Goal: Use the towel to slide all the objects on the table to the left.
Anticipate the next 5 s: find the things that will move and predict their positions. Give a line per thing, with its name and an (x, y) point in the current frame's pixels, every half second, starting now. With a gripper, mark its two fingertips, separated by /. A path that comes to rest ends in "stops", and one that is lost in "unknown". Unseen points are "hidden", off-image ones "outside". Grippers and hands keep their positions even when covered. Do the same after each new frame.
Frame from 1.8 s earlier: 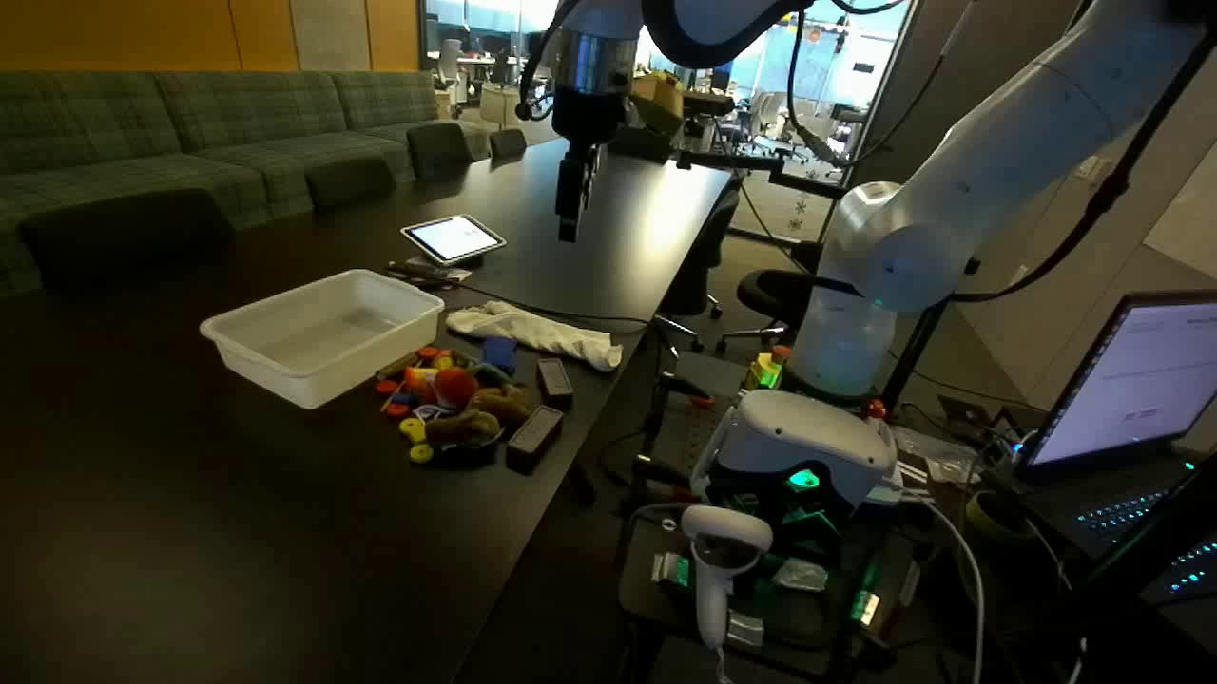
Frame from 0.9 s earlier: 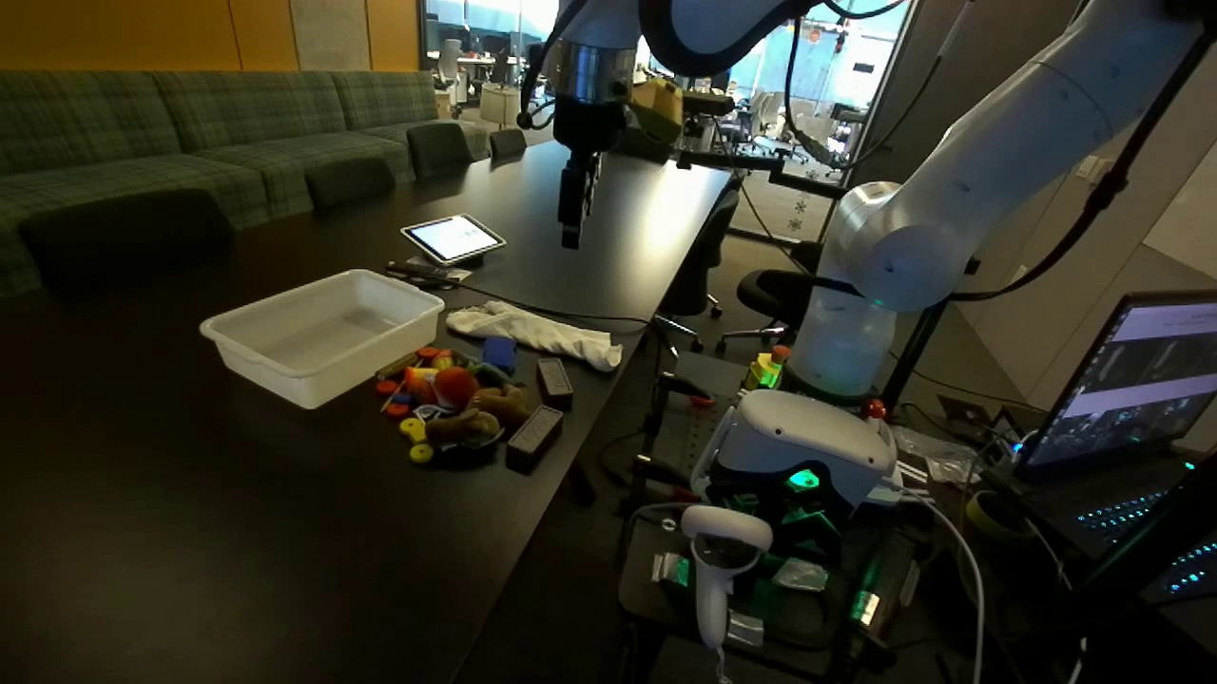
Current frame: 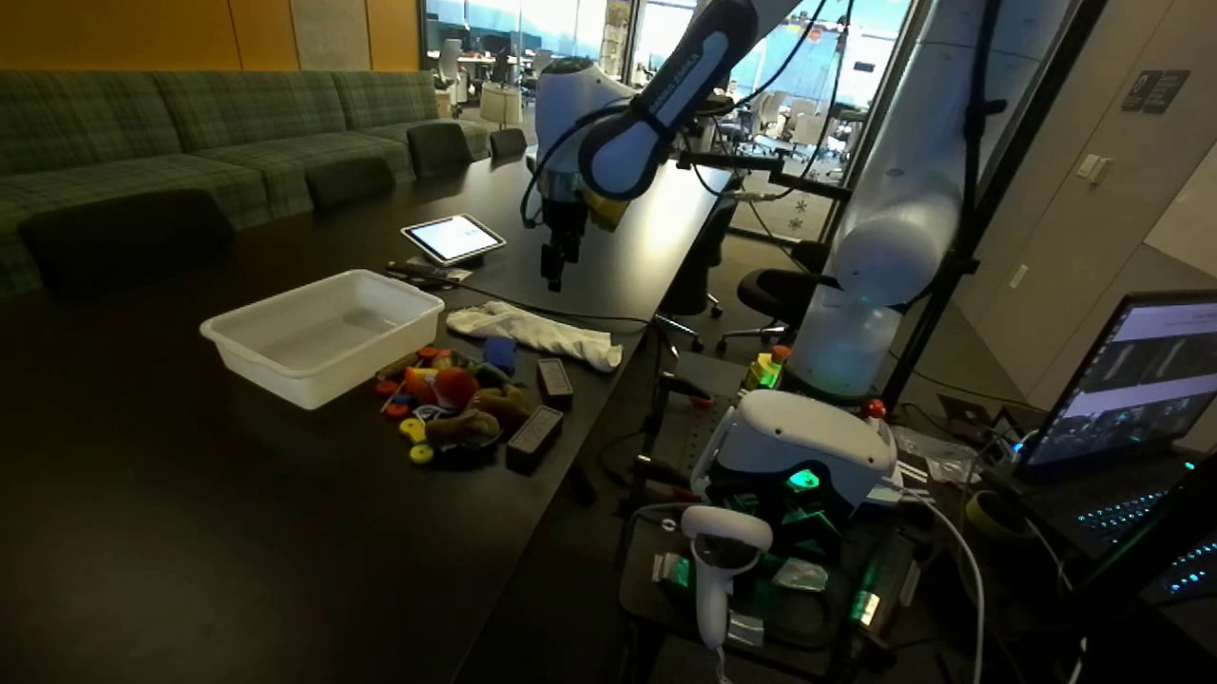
white towel: (536, 332) (536, 332) (536, 332) (536, 332) (536, 332) (536, 332) (538, 332) (556, 316) (573, 299) (584, 307) (590, 332)
gripper: (570, 260)/(555, 288) (549, 306)/(532, 332) (531, 321)/(513, 342) (541, 309)/(522, 325) (544, 327)/(526, 342) (544, 328)/(531, 339) (541, 329)/(536, 333) (555, 310)/(550, 314) (584, 275)/(580, 279) (608, 254)/(602, 258) (614, 289)/(608, 295)

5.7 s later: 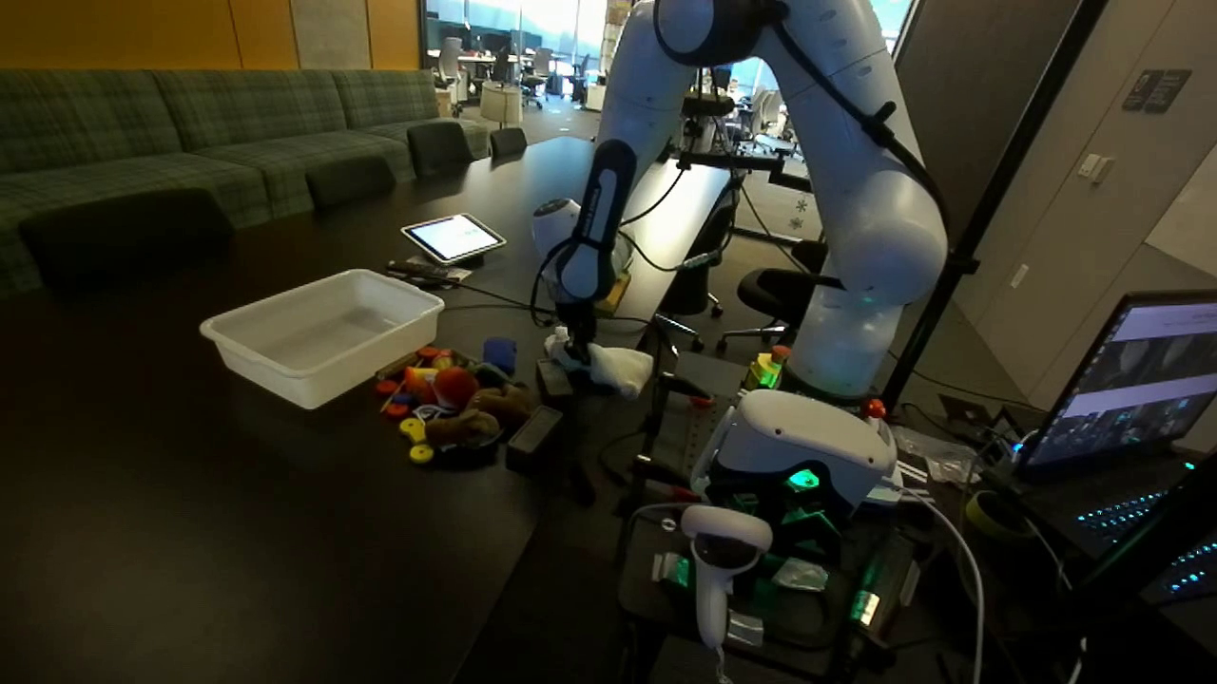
white towel: (599, 365) (581, 386) (564, 407) (536, 447) (483, 492) (437, 524) (424, 455) (458, 381) (499, 308) (514, 305) (517, 324)
grey whiteboard eraser: (534, 437) (526, 454) (518, 471) (459, 468) (369, 483) (308, 506) (298, 509) stops
grey whiteboard eraser: (553, 384) (550, 408) (547, 432) (507, 495) (437, 543) (400, 568) stops
brown plush animal: (479, 418) (457, 422) (434, 426) (396, 434) stops
red plush radish with green leaves: (466, 384) (454, 386) (442, 389) (422, 393) stops
yellow round bead: (420, 452) (408, 458) (397, 464) (378, 472) (359, 473) hidden (356, 473) stops
yellow tub with pink lid: (415, 429) (396, 429) (378, 428) hidden hidden hidden hidden hidden hidden hidden hidden
red toy strawberry: (418, 386) (409, 387) (400, 387) hidden hidden hidden hidden hidden (384, 389) stops
gripper: (589, 358)/(586, 365) (570, 385)/(571, 393) (550, 403)/(550, 413) (510, 449)/(506, 461) (447, 485)/(437, 498) (395, 507)/(382, 521) (423, 422)/(418, 430) (487, 321)/(482, 326) (520, 256)/(513, 261) (520, 273)/(513, 279) (508, 305)/(502, 312)

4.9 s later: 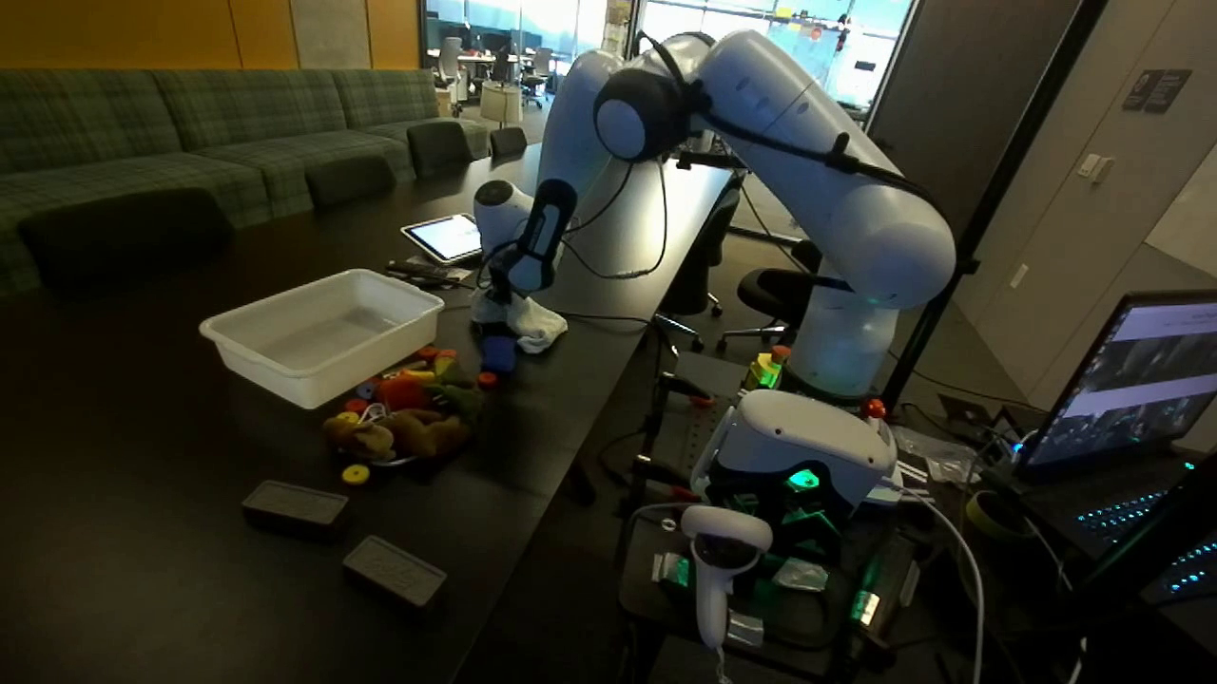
white towel: (519, 321) (508, 330) (499, 336) (509, 343) (519, 354) (492, 384) (451, 435) (412, 477) (385, 484) (390, 439) (452, 385)
grey whiteboard eraser: (297, 509) (297, 509) (297, 509) (297, 509) (297, 509) (289, 516) (241, 555) (174, 600) (135, 625) stops
grey whiteboard eraser: (396, 574) (396, 574) (396, 574) (396, 574) (396, 574) (396, 574) (394, 582) (388, 610) (384, 623) stops
blue sponge: (498, 355) (498, 355) (499, 362) (505, 372) (513, 386) (510, 429) (492, 490) (473, 535) (468, 551) stops
brown plush animal: (397, 435) (397, 435) (398, 435) (399, 435) (399, 436) (392, 450) (353, 518) (307, 576) (280, 606) stops
red plush radish with green leaves: (426, 395) (426, 395) (427, 395) (428, 395) (426, 396) (409, 408) (357, 466) (301, 524) (274, 550) stops
yellow round bead: (356, 473) (356, 473) (356, 473) (356, 473) (355, 474) (346, 490) (301, 566) (241, 637) (209, 674) stops
yellow tub with pink lid: hidden hidden hidden hidden hidden hidden (336, 429) (300, 472) (267, 495) stops
red toy strawberry: (384, 389) (384, 389) (384, 389) (384, 389) (382, 390) (366, 397) (329, 412) hidden hidden hidden (323, 412)
gripper: (514, 296)/(507, 303) (493, 312)/(487, 320) (470, 328)/(464, 336) (489, 331)/(485, 340) (505, 343)/(501, 353) (471, 385)/(464, 395) (424, 441)/(413, 451) (375, 493)/(360, 504) (338, 488)/(321, 498) (378, 403)/(366, 409) (468, 344)/(461, 346)

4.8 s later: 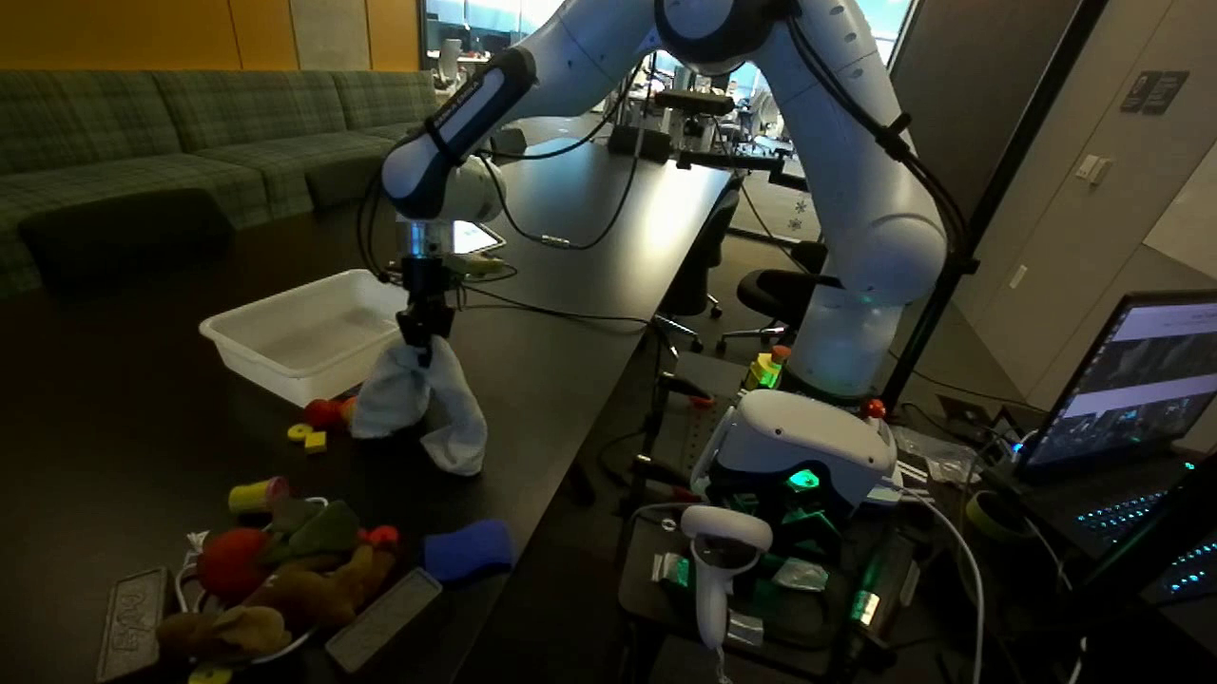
white towel: (420, 403) (500, 358) (507, 350) (493, 352) (485, 356) (469, 368) (436, 392) (396, 428) (350, 471) (281, 438) (226, 402)
yellow tub with pink lid: (259, 496) (262, 491) (262, 491) (261, 492) (261, 491) (261, 492) (261, 490) (258, 493) (213, 534) (204, 540) (196, 545)
yellow tub with orange lid: hidden (394, 405) (369, 412) (354, 417) (376, 410) (352, 418) (360, 418) (336, 461) (333, 503) stops
red toy strawberry: (323, 412) (323, 412) (322, 412) (320, 412) (321, 412) (312, 416) (275, 429) (242, 430) (222, 441) stops
gripper: (432, 365)/(424, 368) (507, 322)/(500, 323) (507, 316)/(499, 319) (481, 336)/(472, 341) (470, 339)/(461, 344) (443, 354)/(434, 360) (404, 380)/(394, 387) (351, 423)/(340, 432) (287, 479)/(273, 491) (245, 469)/(230, 481) (212, 338)/(194, 345)

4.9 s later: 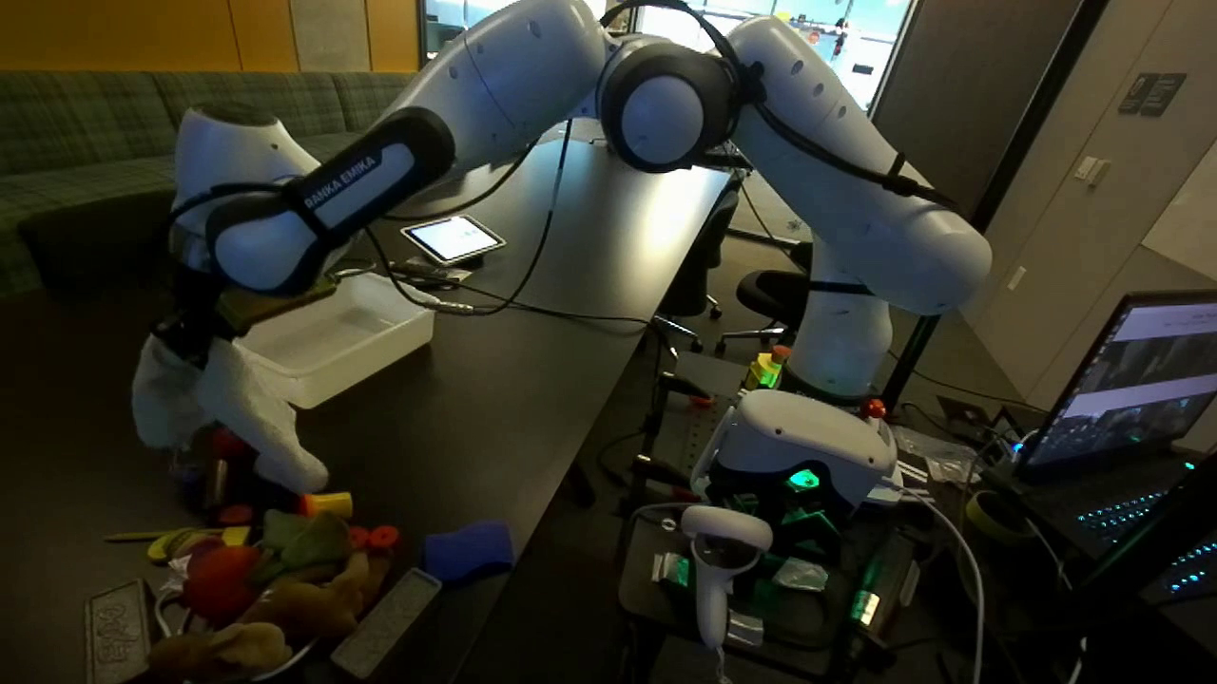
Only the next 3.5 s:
white towel: (221, 408) (263, 358) (306, 308) (316, 323) stops
gripper: (214, 360)/(196, 368) (236, 226)/(219, 228) (300, 212)/(272, 217) (328, 205)/(283, 221) (369, 187)/(330, 206) (418, 189)/(382, 207) (485, 198)/(454, 214) (532, 214)/(512, 229)

